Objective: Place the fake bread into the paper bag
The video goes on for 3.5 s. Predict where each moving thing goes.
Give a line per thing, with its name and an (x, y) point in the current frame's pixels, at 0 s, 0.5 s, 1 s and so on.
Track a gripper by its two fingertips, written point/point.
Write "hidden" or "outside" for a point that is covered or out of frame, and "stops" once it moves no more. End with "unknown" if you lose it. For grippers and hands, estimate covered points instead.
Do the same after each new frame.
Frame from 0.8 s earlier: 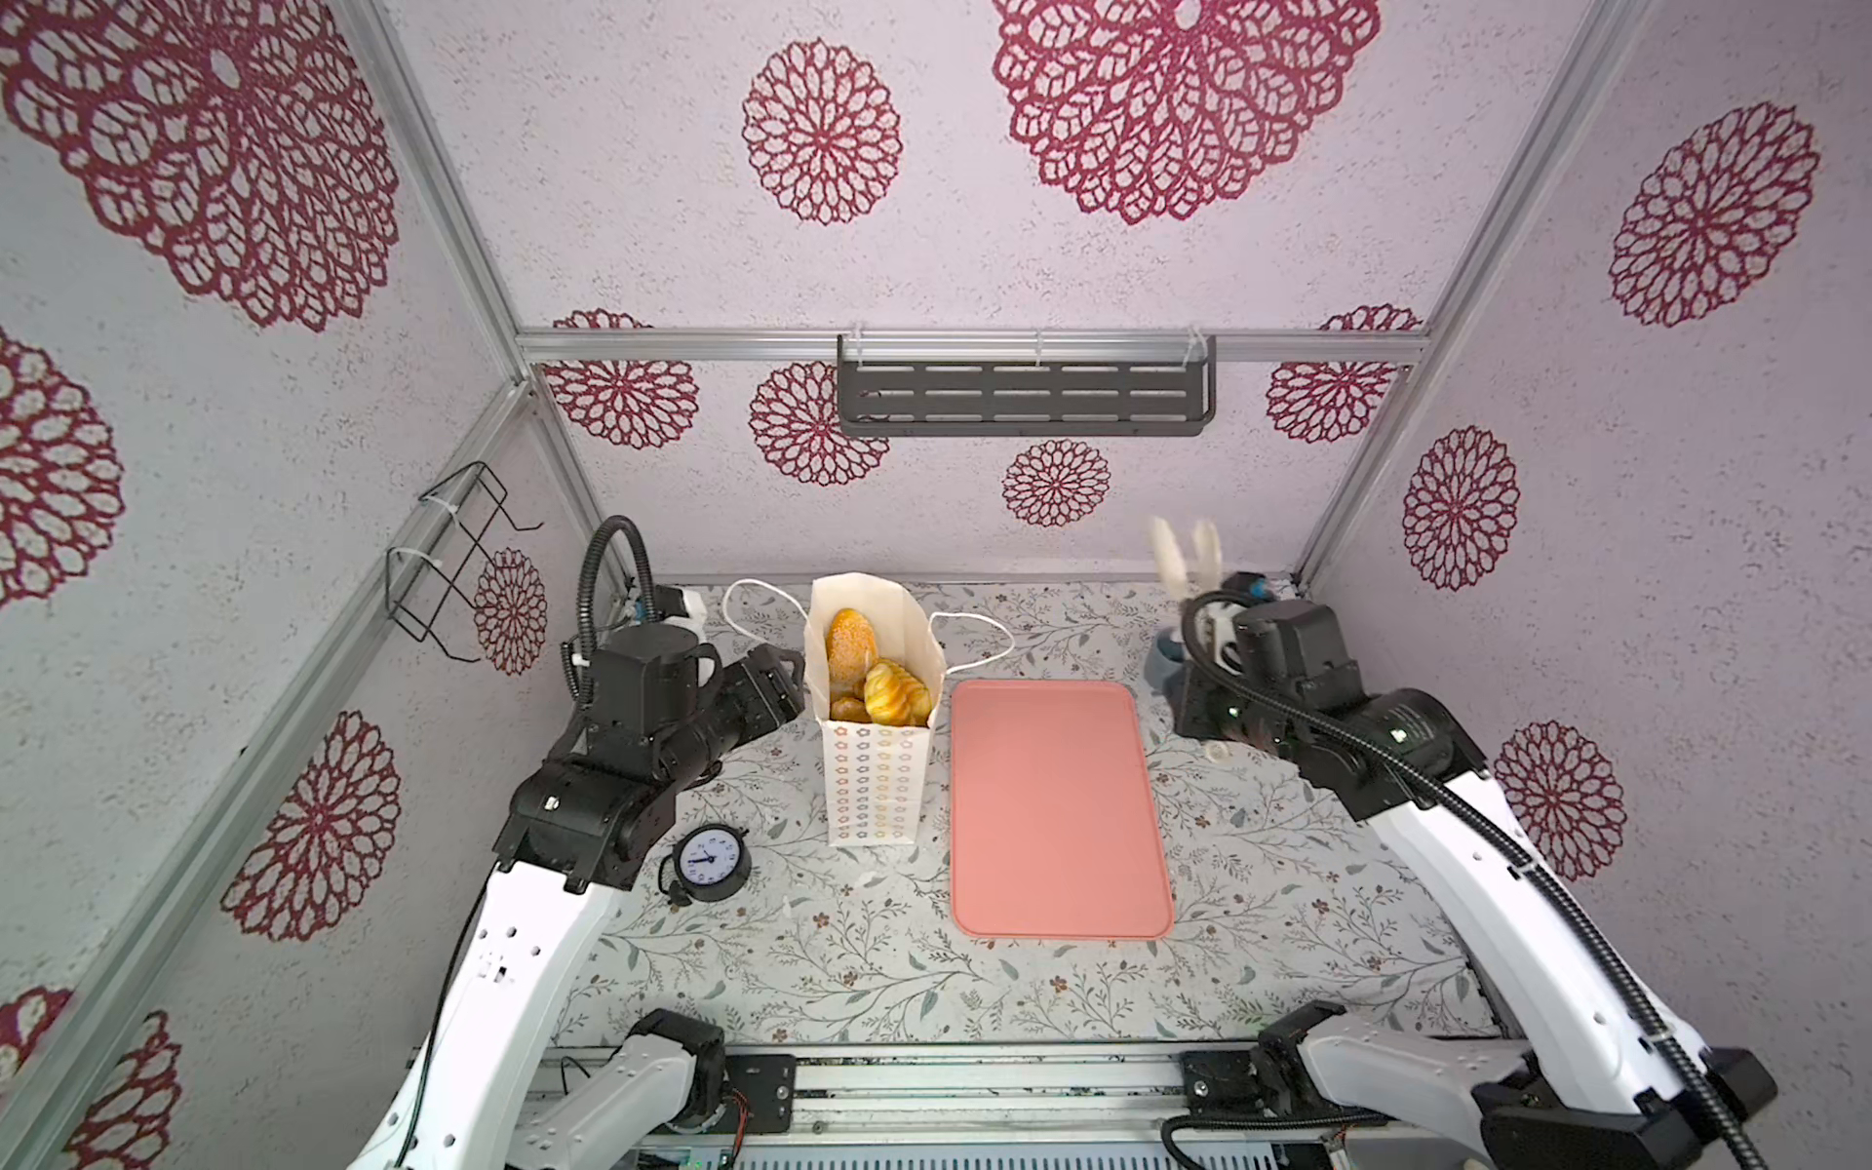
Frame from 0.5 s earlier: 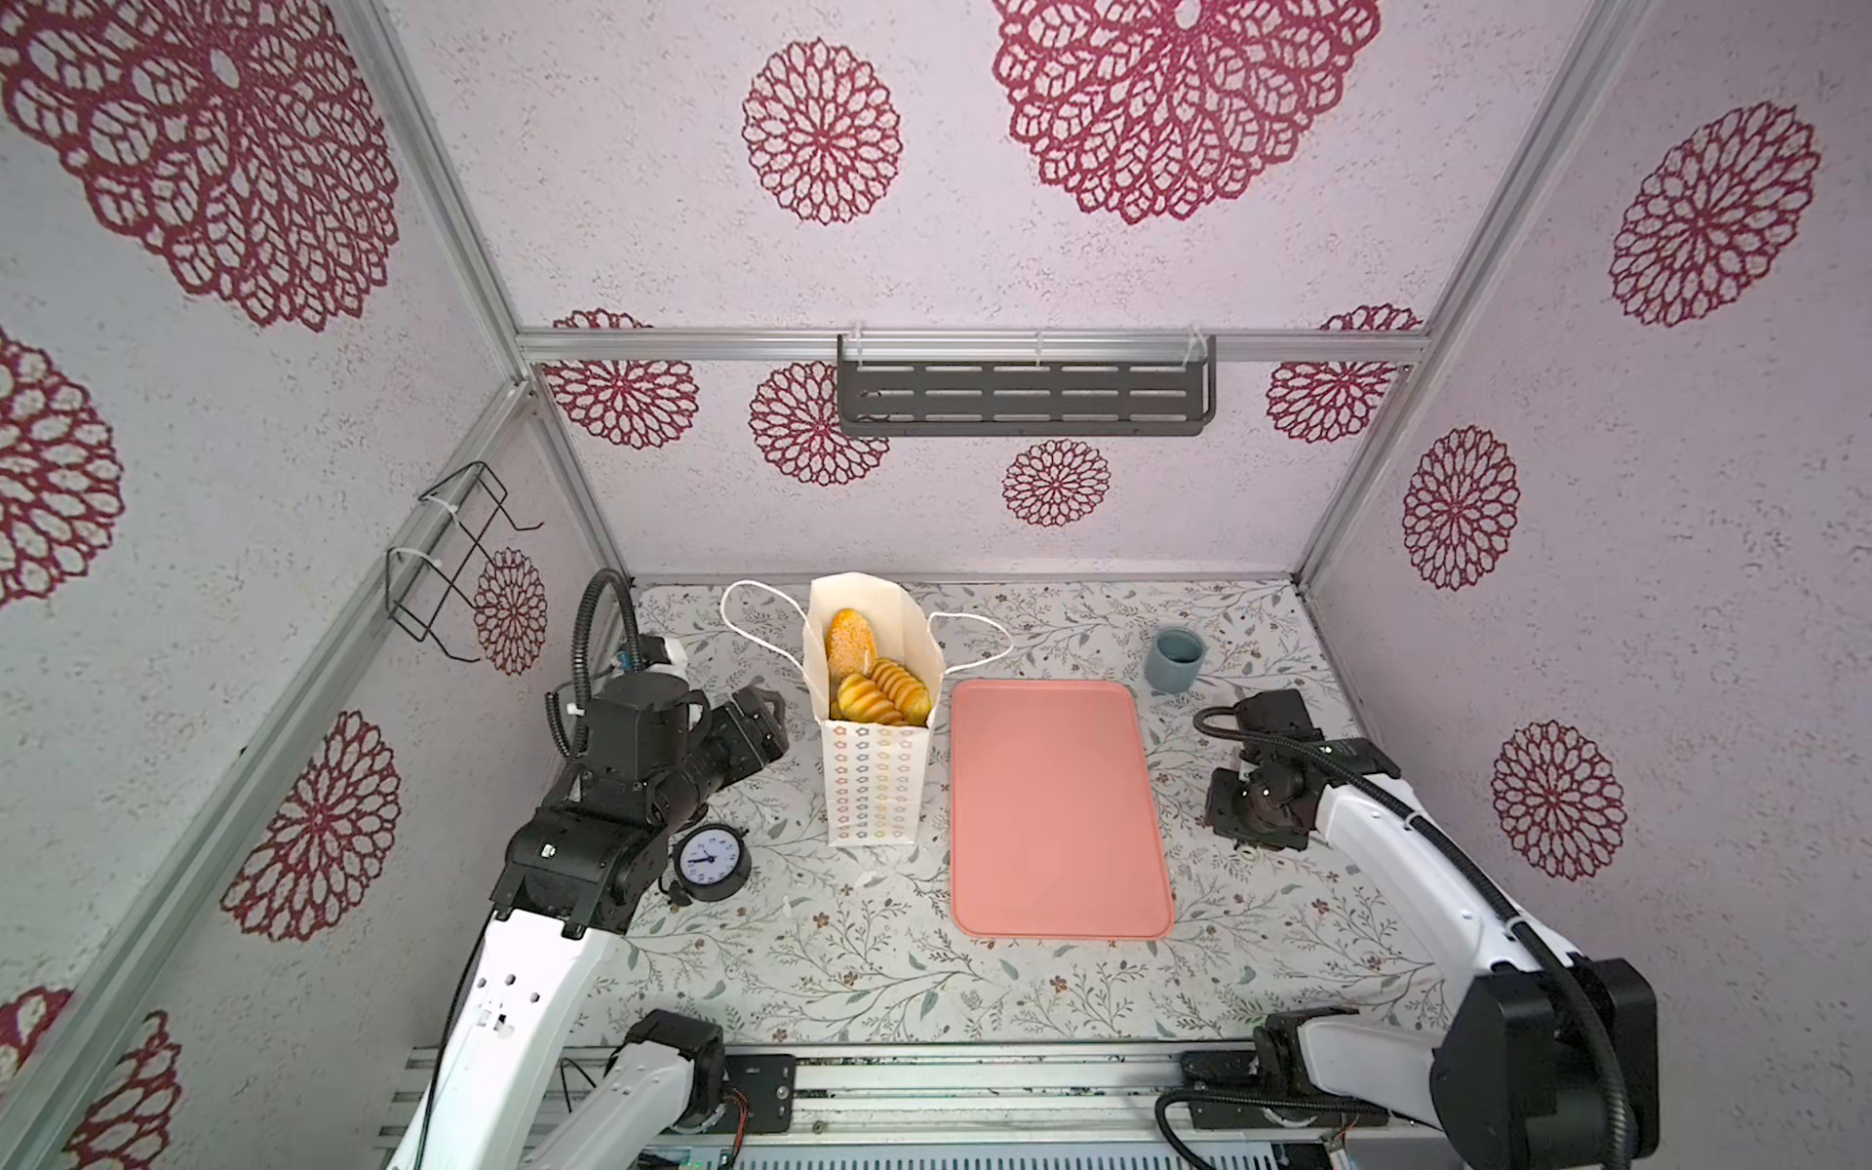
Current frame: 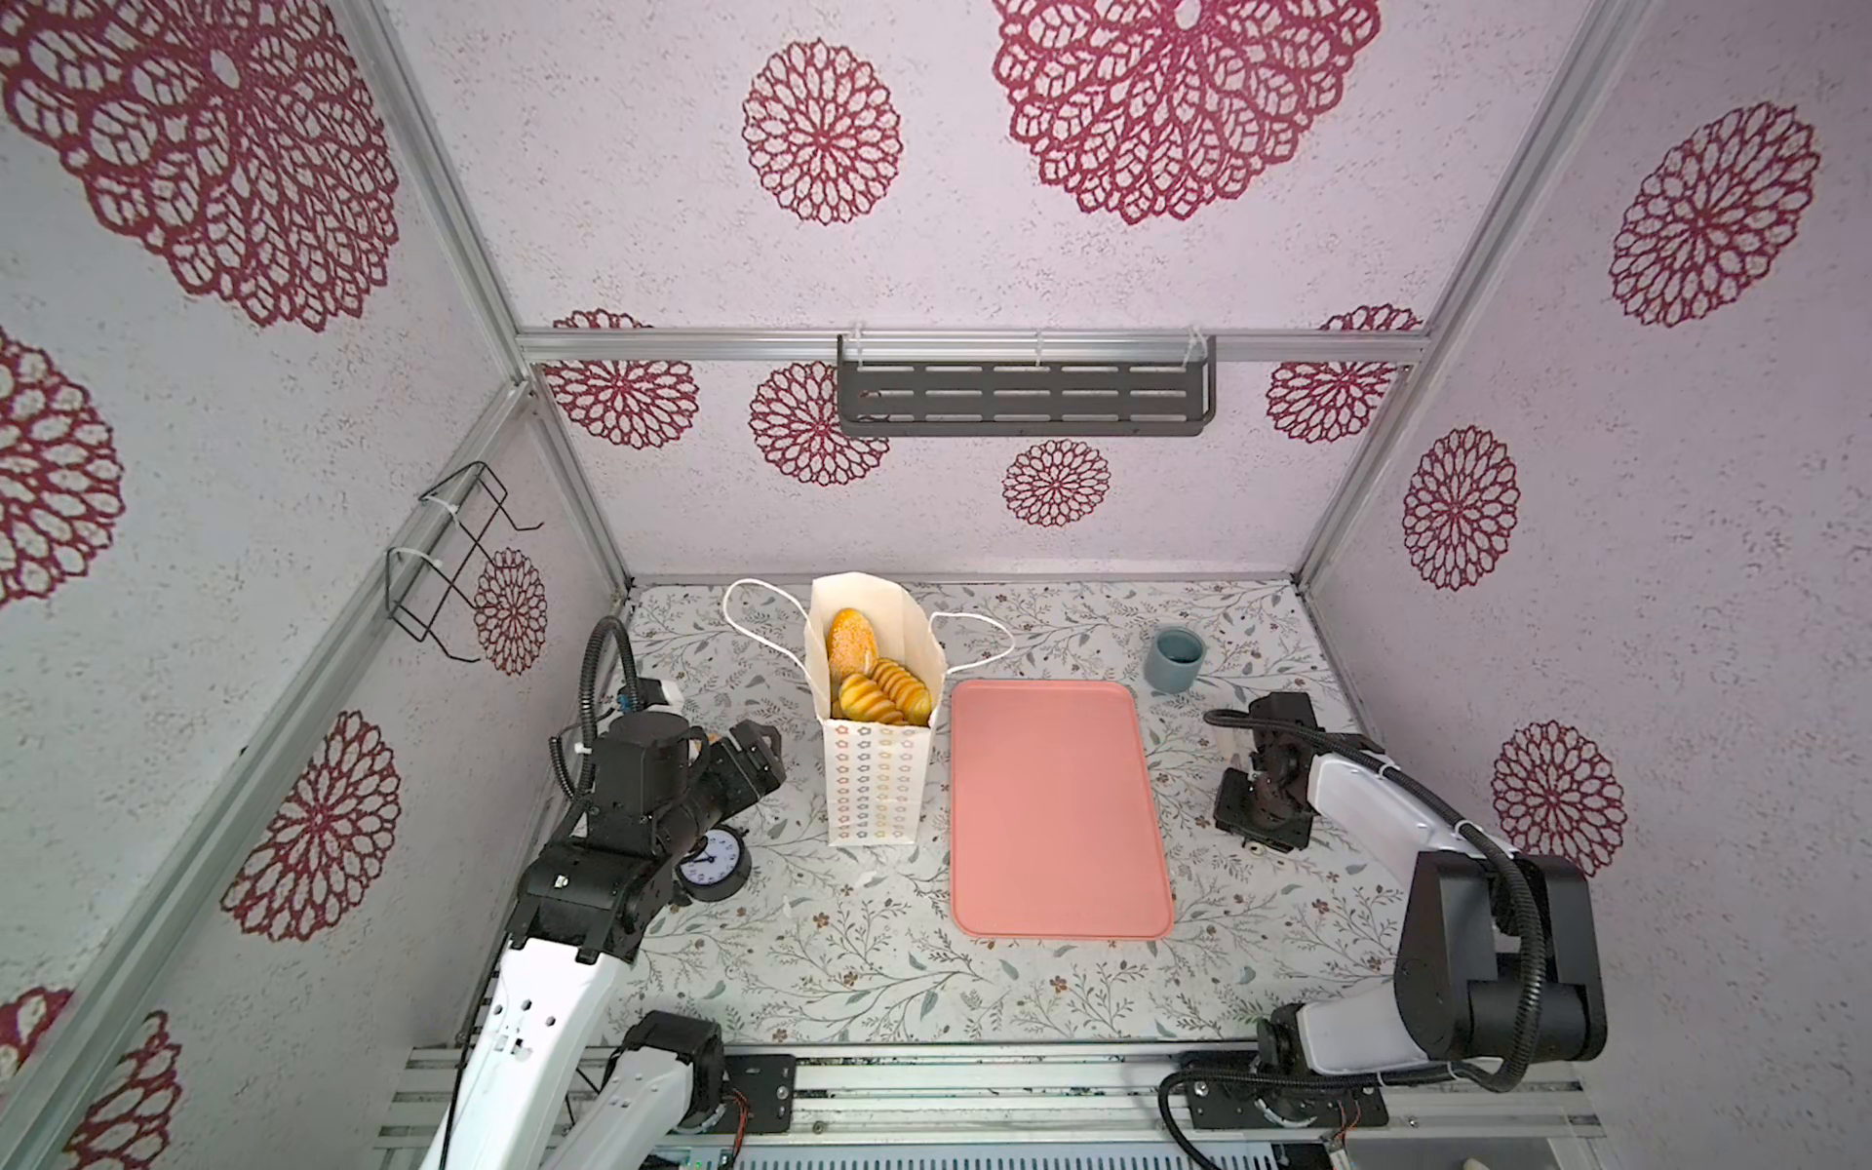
robot's left gripper: (716, 770)/(777, 734) (707, 770)/(774, 727) (655, 700)/(733, 661) (626, 769)/(699, 730) (605, 739)/(675, 701) (628, 765)/(699, 736) (621, 738)/(692, 708) (621, 738)/(692, 708)
robot's right gripper: (1224, 823)/(1256, 835) (1217, 817)/(1274, 842) (1279, 701)/(1358, 738) (1283, 724)/(1362, 760) (1237, 753)/(1314, 776) (1220, 744)/(1296, 760) stops

